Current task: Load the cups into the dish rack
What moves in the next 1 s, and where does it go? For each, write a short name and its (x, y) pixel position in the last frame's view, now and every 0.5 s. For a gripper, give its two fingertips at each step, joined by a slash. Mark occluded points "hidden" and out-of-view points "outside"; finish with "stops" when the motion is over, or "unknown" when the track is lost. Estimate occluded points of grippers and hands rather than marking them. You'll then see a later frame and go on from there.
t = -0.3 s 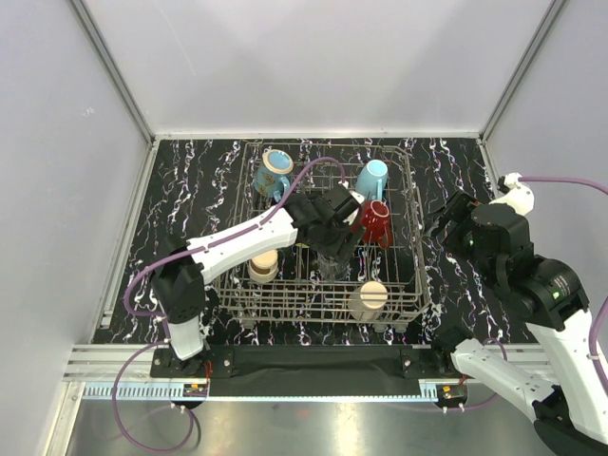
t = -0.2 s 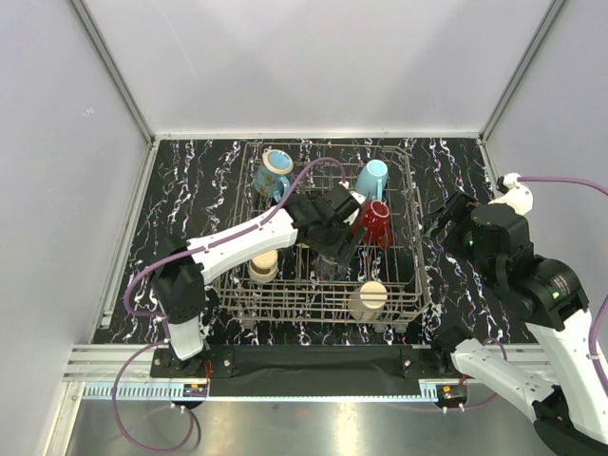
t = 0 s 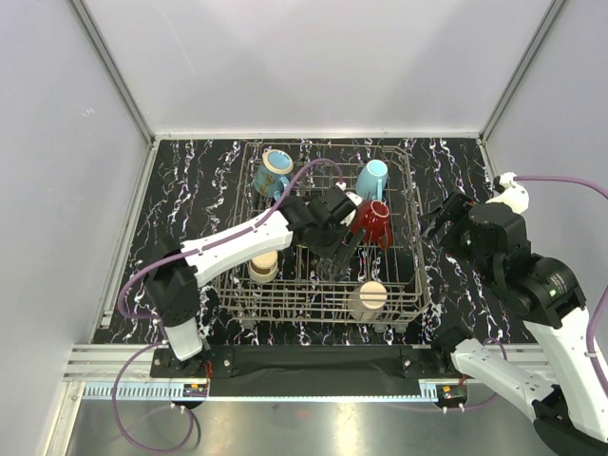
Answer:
robot's left gripper: (318, 247)/(346, 263) (284, 211)/(315, 225) (260, 231)/(285, 246)
robot's right gripper: (421, 217)/(452, 232) (402, 223)/(435, 237) (385, 243)/(415, 255)

